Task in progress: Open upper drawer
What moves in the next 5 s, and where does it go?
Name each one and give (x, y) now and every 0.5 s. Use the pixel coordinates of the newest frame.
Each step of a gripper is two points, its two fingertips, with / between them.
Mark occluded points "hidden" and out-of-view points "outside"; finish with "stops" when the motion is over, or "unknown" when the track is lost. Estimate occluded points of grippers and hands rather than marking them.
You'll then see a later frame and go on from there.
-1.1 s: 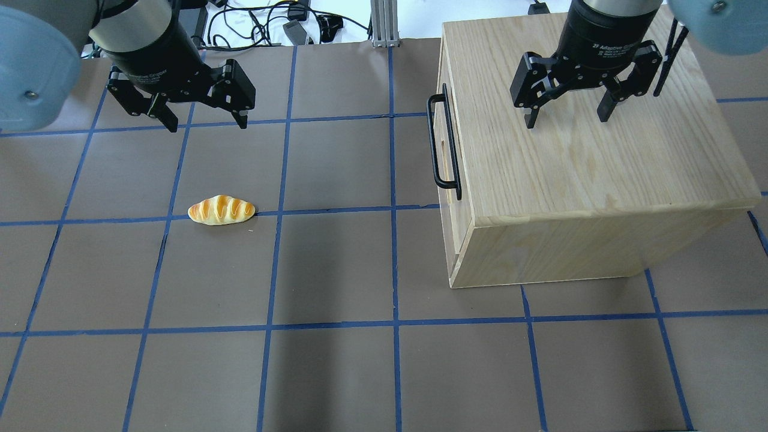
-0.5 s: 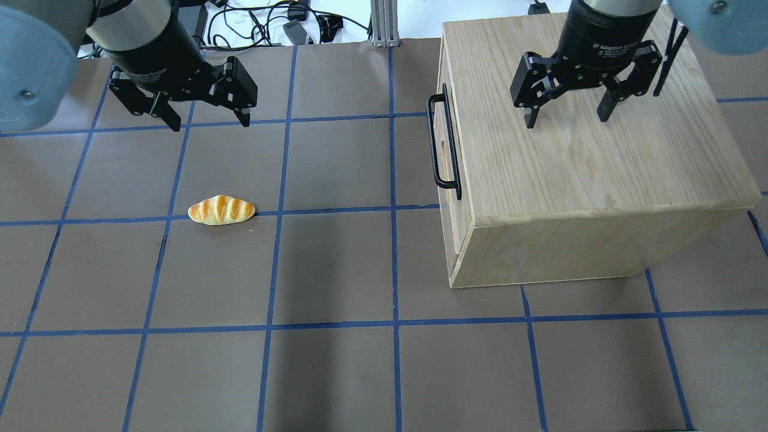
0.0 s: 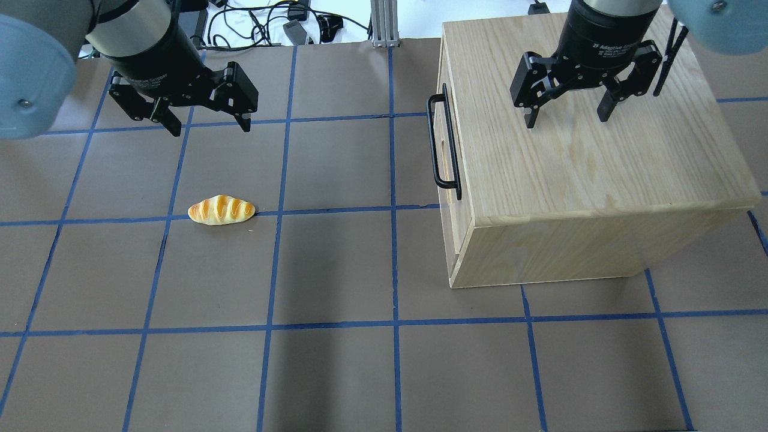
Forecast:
wooden upper drawer with black handle: (553, 144) (553, 144) (553, 144) (553, 144) (553, 144) (552, 144) (509, 146) (436, 150) (405, 151) (398, 152) (391, 152)
robot's left gripper: (182, 131)/(246, 126) (209, 136)/(270, 132) (291, 142)/(349, 141) (365, 140)/(418, 137) (385, 145)/(437, 141) (381, 148)/(431, 145) (334, 138)/(382, 131) (269, 137)/(317, 124) (225, 142)/(274, 129) (182, 136)/(242, 125) (164, 144)/(230, 137)

